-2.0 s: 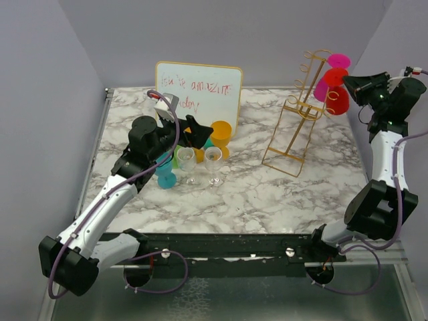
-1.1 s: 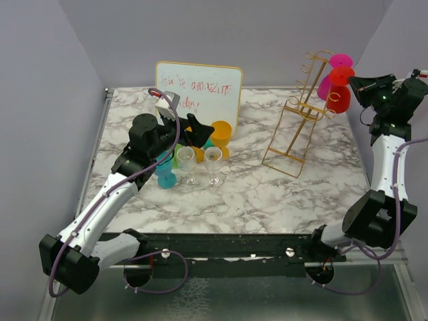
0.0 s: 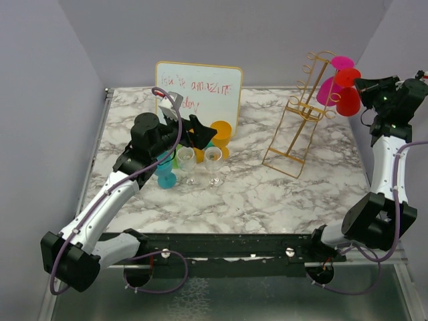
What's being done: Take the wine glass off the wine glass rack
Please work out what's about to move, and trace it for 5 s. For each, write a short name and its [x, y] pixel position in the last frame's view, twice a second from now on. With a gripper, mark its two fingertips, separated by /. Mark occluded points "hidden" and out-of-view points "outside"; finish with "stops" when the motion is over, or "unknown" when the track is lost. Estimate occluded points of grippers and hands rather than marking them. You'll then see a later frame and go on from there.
red wine glass: [348, 94] [352, 94] [347, 110] [329, 132] [312, 149] [279, 166] [266, 171] [251, 176] [243, 174] [242, 169] [238, 168]
robot's left gripper: [197, 123]/[216, 130] [199, 122]/[218, 130] [196, 119]/[215, 128] [200, 120]/[218, 130] [210, 127]/[223, 138] [210, 143]/[221, 152] [224, 158]/[233, 167] [240, 168]/[246, 174] [241, 171]/[242, 173] [240, 173]/[240, 173] [238, 174]/[238, 174]
robot's right gripper: [356, 80]/[357, 81] [362, 79]/[362, 79] [364, 95]/[364, 96] [331, 127]/[331, 128] [316, 140]/[317, 140] [286, 163]/[286, 163] [277, 168]/[277, 168] [257, 170]/[257, 170] [249, 169]/[249, 169] [249, 168]/[249, 168] [249, 164]/[251, 163]

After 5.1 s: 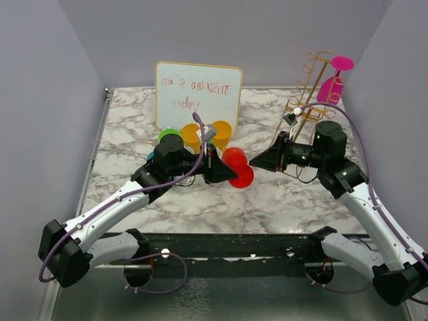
red wine glass: [237, 167] [241, 174] [241, 180] [240, 183] [242, 187] [244, 190] [246, 190] [246, 182] [249, 172] [247, 160] [242, 156]
robot's left gripper: [238, 174]/[238, 174] [240, 182]/[240, 182] [226, 202]/[226, 202] [225, 209]/[225, 209] [224, 214]/[224, 214] [223, 218]/[223, 218] [223, 217]/[222, 218] [227, 195]/[219, 225] [220, 161]/[232, 182] [188, 142]/[212, 150] [179, 145]/[204, 149]
robot's right gripper: [250, 161]/[252, 159] [258, 146]/[263, 144] [253, 157]/[259, 154] [248, 162]/[253, 158] [246, 171]/[247, 168] [250, 180]/[248, 176] [252, 182]/[252, 181] [251, 176]/[251, 176] [247, 169]/[248, 168] [243, 160]/[243, 160] [234, 159]/[235, 158]

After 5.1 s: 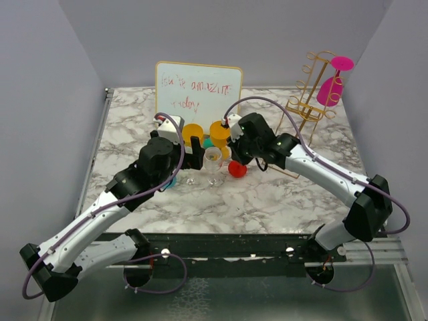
robot's left gripper: [178, 145]/[204, 149] [172, 144]/[198, 149] [173, 146]/[199, 150] [180, 146]/[205, 153] [183, 146]/[207, 153] [184, 146]/[208, 154] [185, 147]/[210, 155] [186, 147]/[210, 156] [187, 147]/[211, 156] [188, 148]/[212, 157] [193, 151]/[216, 160]
robot's right gripper: [233, 157]/[233, 157] [230, 154]/[233, 151] [226, 150]/[232, 145] [252, 113]/[265, 105] [294, 75]/[310, 75] [339, 70]/[354, 77] [355, 71]/[365, 82] [349, 69]/[356, 78] [348, 69]/[353, 77] [348, 67]/[351, 73] [350, 64]/[353, 69]

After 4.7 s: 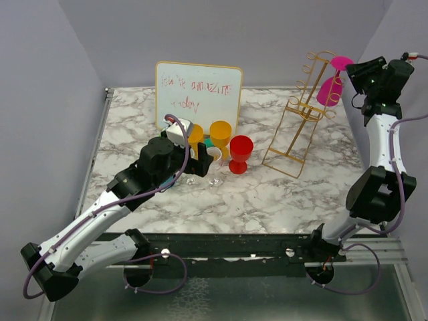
pink wine glass: [333, 83] [333, 83] [336, 82] [342, 78] [345, 79] [347, 80] [351, 82] [348, 96] [333, 120] [318, 144] [303, 151]
robot's left gripper: [189, 149]/[213, 158] [195, 152]/[217, 162] [195, 152]/[217, 162] [194, 150]/[216, 161] [188, 146]/[211, 155] [188, 145]/[212, 155] [188, 145]/[212, 154] [185, 146]/[209, 155] [186, 148]/[209, 158] [192, 151]/[213, 161] [210, 149]/[228, 161]
robot's right gripper: [348, 66]/[350, 72] [351, 64]/[353, 69] [350, 64]/[351, 67] [353, 65]/[353, 65] [359, 63]/[359, 63] [361, 65]/[361, 66] [365, 65]/[365, 65] [369, 82]/[369, 83] [365, 109]/[365, 109] [330, 134]/[330, 134] [305, 146]/[305, 146]

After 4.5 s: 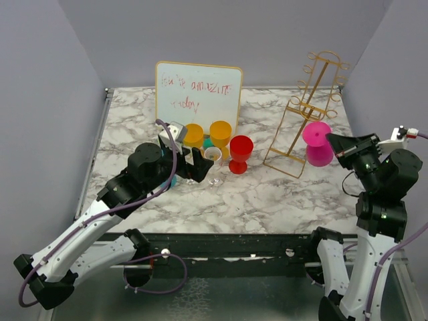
pink wine glass: [318, 144] [303, 151] [288, 158] [279, 162] [277, 157] [268, 151] [257, 154] [250, 162] [242, 170] [239, 174] [239, 173]
robot's left gripper: [192, 151]/[213, 161] [211, 149]/[228, 161] [250, 150]/[259, 158] [272, 159]/[276, 163] [276, 161]/[276, 161] [268, 164]/[268, 164] [241, 187]/[241, 187] [231, 199]/[231, 199] [227, 203]/[227, 203] [225, 204]/[225, 204] [223, 200]/[223, 200]
robot's right gripper: [329, 134]/[329, 134] [305, 146]/[305, 147] [293, 151]/[293, 151] [290, 153]/[290, 154] [289, 154]/[289, 154] [291, 146]/[294, 144] [284, 131]/[287, 129] [237, 142]/[244, 135] [237, 153]/[241, 147] [239, 161]/[242, 154] [240, 161]/[241, 156]

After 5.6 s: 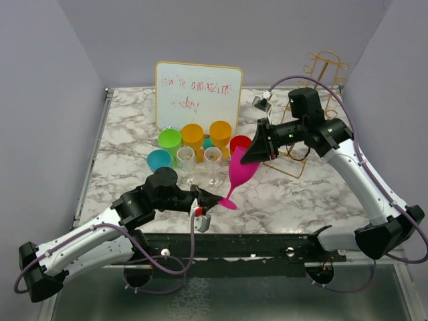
robot's left gripper: [222, 199]/[222, 199] [222, 198]/[222, 199] [222, 190]/[220, 207] [219, 183]/[220, 208] [210, 157]/[226, 179] [180, 137]/[204, 145] [169, 137]/[193, 141] [163, 137]/[187, 140] [160, 140]/[185, 144] stops
robot's right gripper: [240, 161]/[240, 160] [242, 163]/[242, 163] [242, 163]/[242, 163] [245, 160]/[245, 160] [245, 172]/[245, 171] [242, 168]/[242, 168] [236, 175]/[236, 175] [234, 178]/[235, 178] [231, 177]/[231, 177] [228, 175]/[228, 174] [228, 173]/[228, 172]

